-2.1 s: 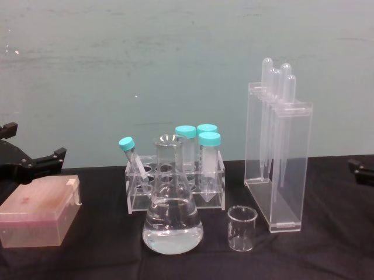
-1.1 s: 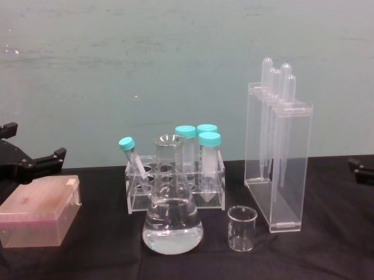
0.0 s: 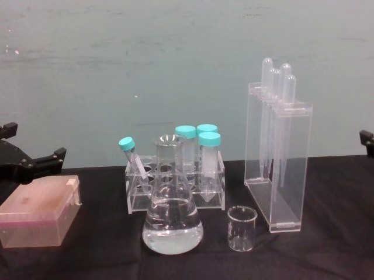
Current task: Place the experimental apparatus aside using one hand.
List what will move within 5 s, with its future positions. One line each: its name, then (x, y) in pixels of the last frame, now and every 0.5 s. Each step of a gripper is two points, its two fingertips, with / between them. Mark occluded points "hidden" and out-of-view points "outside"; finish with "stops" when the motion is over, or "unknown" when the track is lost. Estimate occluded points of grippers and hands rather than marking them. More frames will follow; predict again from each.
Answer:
right gripper: (363, 136)/(373, 114) (360, 116)/(373, 95) (346, 97)/(373, 75) (316, 85)/(364, 62) (290, 75)/(339, 57) (281, 72)/(334, 60) (284, 83)/(337, 74) (281, 90)/(334, 85) (277, 93)/(329, 89) (272, 95)/(323, 92) (266, 96)/(317, 94)

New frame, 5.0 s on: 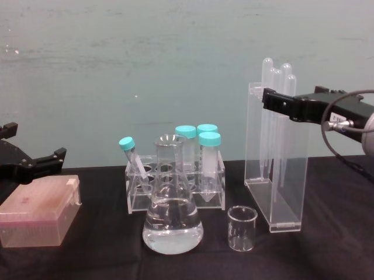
right gripper: (266, 96)/(317, 94) (261, 98)/(313, 96) (260, 101)/(311, 99) (257, 103)/(309, 101) (256, 104)/(308, 102) (255, 104)/(306, 103) (255, 104)/(306, 103) (255, 104)/(305, 103) (258, 104)/(302, 103) (263, 104)/(295, 103) (265, 104)/(294, 102)

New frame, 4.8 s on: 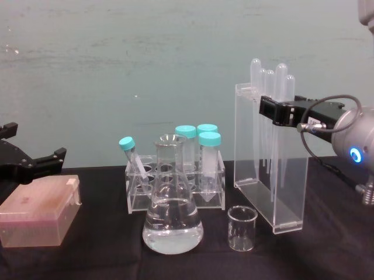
clear acrylic rack with pipettes: (272, 152) (275, 150) (279, 148) (283, 145) (292, 141) (308, 140) (326, 137) (340, 134) (350, 132) (359, 129) (365, 129)
right gripper: (264, 104)/(294, 103) (265, 103)/(295, 101) (269, 100)/(299, 98) (274, 96)/(304, 95) (282, 93)/(313, 92) (299, 92)/(330, 91) (318, 89)/(349, 88) (335, 86)/(367, 85) (349, 84)/(373, 83) (365, 83)/(373, 82) (373, 83)/(373, 83)

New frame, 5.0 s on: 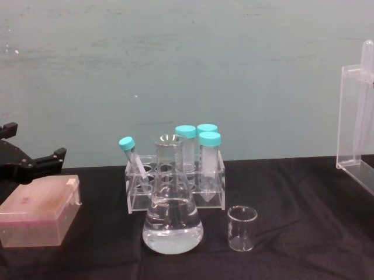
clear acrylic rack with pipettes: (365, 129) (368, 130) (369, 131) (370, 132) (370, 135) (371, 138) stops

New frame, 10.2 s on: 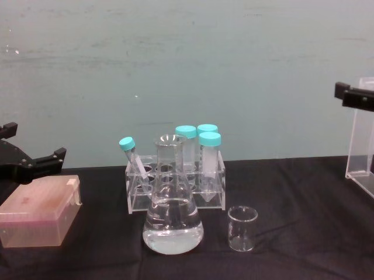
right gripper: (338, 90)/(373, 74) (322, 107)/(356, 89) (305, 124)/(337, 104) (289, 142)/(318, 119) (274, 158)/(299, 132) (259, 173)/(281, 144) (247, 189)/(265, 158) (238, 205)/(254, 171) (235, 213)/(250, 178) (232, 221)/(246, 185) (230, 228)/(242, 190)

